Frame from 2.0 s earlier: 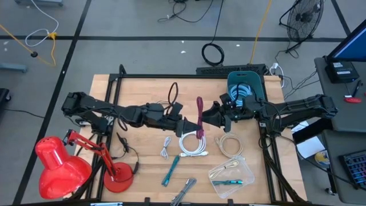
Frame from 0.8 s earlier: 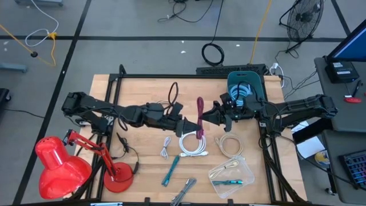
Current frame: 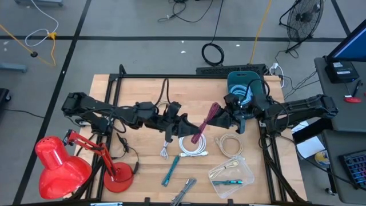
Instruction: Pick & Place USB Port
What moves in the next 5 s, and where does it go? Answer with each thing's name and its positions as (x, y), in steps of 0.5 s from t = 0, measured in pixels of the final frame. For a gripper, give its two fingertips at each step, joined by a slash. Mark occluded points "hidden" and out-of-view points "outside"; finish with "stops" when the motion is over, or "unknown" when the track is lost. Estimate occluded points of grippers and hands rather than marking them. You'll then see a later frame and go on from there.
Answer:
maroon cable bundle: (206, 122) (205, 122) (206, 120) (206, 119) (206, 117) (207, 120) (210, 128) (218, 143) (229, 163) (230, 171) (231, 179)
robot's left gripper: (201, 132)/(200, 133) (201, 132)/(201, 132) (202, 129)/(202, 129) (202, 126)/(202, 126) (203, 125)/(203, 125) (202, 126)/(202, 127) (203, 122)/(202, 125) (202, 122)/(202, 126) (201, 129)/(201, 133) (194, 145)/(195, 151) (192, 150)/(193, 157)
robot's right gripper: (207, 121)/(206, 121) (207, 121)/(206, 120) (209, 123)/(204, 118) (207, 120)/(203, 116) (204, 120)/(202, 118) (204, 119)/(203, 118) (204, 119)/(203, 118) (222, 154)/(221, 154) (229, 170)/(229, 169) (230, 169)/(229, 168) (234, 181)/(234, 180)

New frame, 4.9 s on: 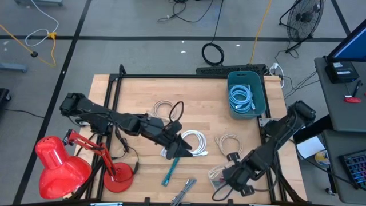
robot's left gripper: (192, 150)/(193, 157) (191, 150)/(192, 158) (191, 151)/(192, 158) (191, 152)/(192, 160) (191, 152)/(192, 160) (191, 152)/(192, 159) (194, 147)/(195, 153) (197, 139)/(198, 144) (199, 108)/(203, 107) (198, 97)/(202, 95) (173, 93)/(181, 94)
robot's right gripper: (234, 179)/(234, 178) (232, 180)/(232, 179) (228, 178)/(228, 177) (233, 177)/(232, 176) (232, 179)/(231, 177) (231, 183)/(229, 175) (213, 177)/(211, 170) (208, 143)/(208, 136) (216, 100)/(219, 94) (211, 78)/(212, 74) (207, 98)/(205, 95)

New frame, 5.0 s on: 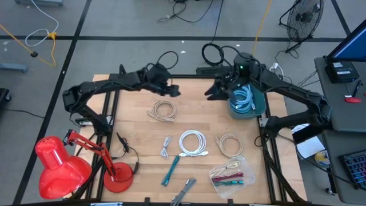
beige coiled cable: (163, 111) (163, 111) (163, 111) (164, 110) (167, 108) (169, 107) (173, 95) (179, 78) (184, 61) (188, 56) (190, 55)
robot's left gripper: (173, 93)/(181, 94) (157, 91)/(164, 97) (154, 98)/(158, 106) (155, 99)/(160, 107) (155, 101)/(159, 107) (157, 104)/(157, 105) (168, 81)/(169, 81) (178, 63)/(179, 63) (178, 62)/(178, 61) (183, 56)/(183, 56) (184, 56)/(185, 56)
robot's right gripper: (207, 98)/(205, 95) (210, 99)/(207, 95) (208, 98)/(207, 94) (207, 98)/(206, 94) (206, 98)/(205, 94) (205, 100)/(204, 96) (201, 95)/(203, 91) (196, 72)/(200, 68) (190, 82)/(195, 76) (196, 72)/(203, 65) (196, 68)/(203, 62)

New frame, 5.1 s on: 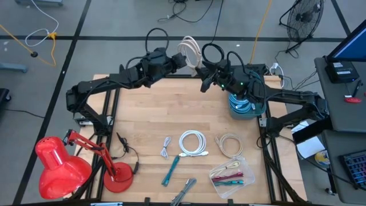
beige coiled cable: (190, 54) (191, 54) (195, 63) (203, 94) (208, 105) (209, 106) (210, 106) (210, 106) (211, 106) (211, 101) (207, 95)
robot's left gripper: (185, 56)/(185, 56) (187, 58)/(187, 58) (180, 57)/(183, 57) (181, 65)/(182, 67) (191, 87)/(189, 88) (195, 88)/(195, 90) (198, 88)/(196, 90) (203, 98)/(201, 101) (203, 103)/(203, 103) (209, 105)/(209, 106) (200, 92)/(200, 93)
robot's right gripper: (196, 68)/(202, 63) (196, 67)/(198, 66) (201, 73)/(202, 72) (216, 98)/(216, 98) (219, 105)/(219, 105) (219, 105)/(219, 105) (220, 107)/(220, 107) (219, 106)/(218, 106) (220, 106)/(219, 105) (219, 98)/(217, 96) (225, 86)/(224, 84)

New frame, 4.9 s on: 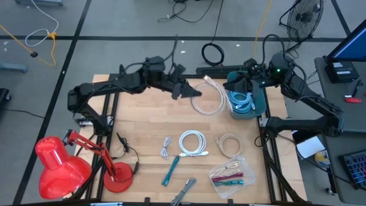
beige coiled cable: (210, 96) (197, 90) (191, 90) (192, 97) (191, 101) (190, 103) (190, 103) (191, 102) (191, 102) (194, 100) (209, 91)
robot's left gripper: (202, 95)/(202, 96) (184, 85)/(184, 84) (188, 92)/(188, 92) (189, 97)/(189, 97) (189, 102)/(189, 102) (187, 101)/(186, 101) (186, 102)/(186, 102) (187, 100)/(187, 100) (187, 100)/(187, 100) (187, 99)/(186, 99) (184, 81)/(180, 80)
robot's right gripper: (225, 87)/(223, 85) (223, 85)/(222, 83) (207, 100)/(207, 99) (207, 102)/(208, 101) (209, 104)/(210, 102) (210, 103)/(211, 100) (204, 104)/(205, 101) (206, 105)/(206, 101) (200, 105)/(200, 102) (200, 103)/(200, 103) (219, 90)/(219, 90)

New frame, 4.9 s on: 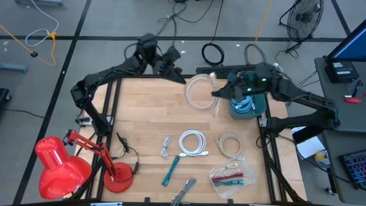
beige coiled cable: (202, 93) (239, 86) (240, 93) (239, 96) (240, 95) (242, 96) (241, 101) (244, 104) (245, 107) stops
robot's left gripper: (185, 84)/(182, 83) (185, 80)/(181, 79) (186, 85)/(183, 85) (187, 90)/(183, 89) (187, 90)/(183, 89) (187, 90)/(184, 90) (188, 89)/(184, 89) (188, 92)/(185, 92) (189, 91)/(185, 92) (190, 93)/(185, 93) (190, 100)/(185, 101)
robot's right gripper: (212, 94)/(212, 94) (244, 87)/(245, 87) (249, 88)/(250, 88) (242, 98)/(242, 98) (248, 91)/(248, 91) (248, 96)/(249, 96) (245, 100)/(246, 101) (250, 105)/(251, 105) (249, 110)/(251, 111) (248, 113)/(253, 114) (246, 113)/(253, 116)

